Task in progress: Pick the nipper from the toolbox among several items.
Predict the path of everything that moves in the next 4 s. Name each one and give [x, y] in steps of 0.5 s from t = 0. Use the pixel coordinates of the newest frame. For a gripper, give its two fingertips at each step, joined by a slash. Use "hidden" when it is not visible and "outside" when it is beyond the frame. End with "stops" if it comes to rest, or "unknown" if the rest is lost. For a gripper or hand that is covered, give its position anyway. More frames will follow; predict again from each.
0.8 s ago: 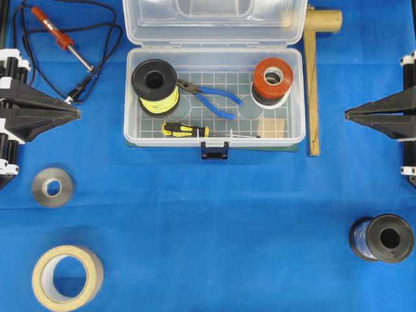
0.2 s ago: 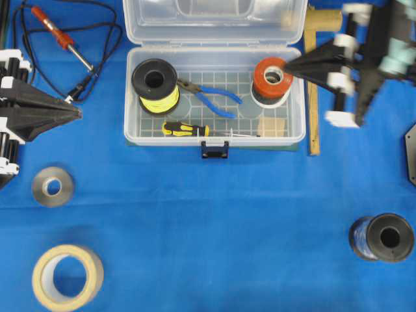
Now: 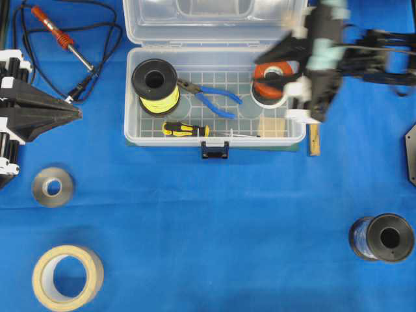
blue-handled nipper pliers: [208, 97] [208, 97] [208, 97] [209, 82] [211, 66] [212, 149] [214, 214] stops
robot's right gripper: [252, 86]/[258, 58] [223, 99]/[231, 67] [217, 103]/[225, 75] [218, 92]/[220, 83] [223, 60]/[226, 50] [236, 159]/[236, 147] [229, 216]/[229, 206] [232, 226]/[234, 192] [260, 188]/[260, 141]

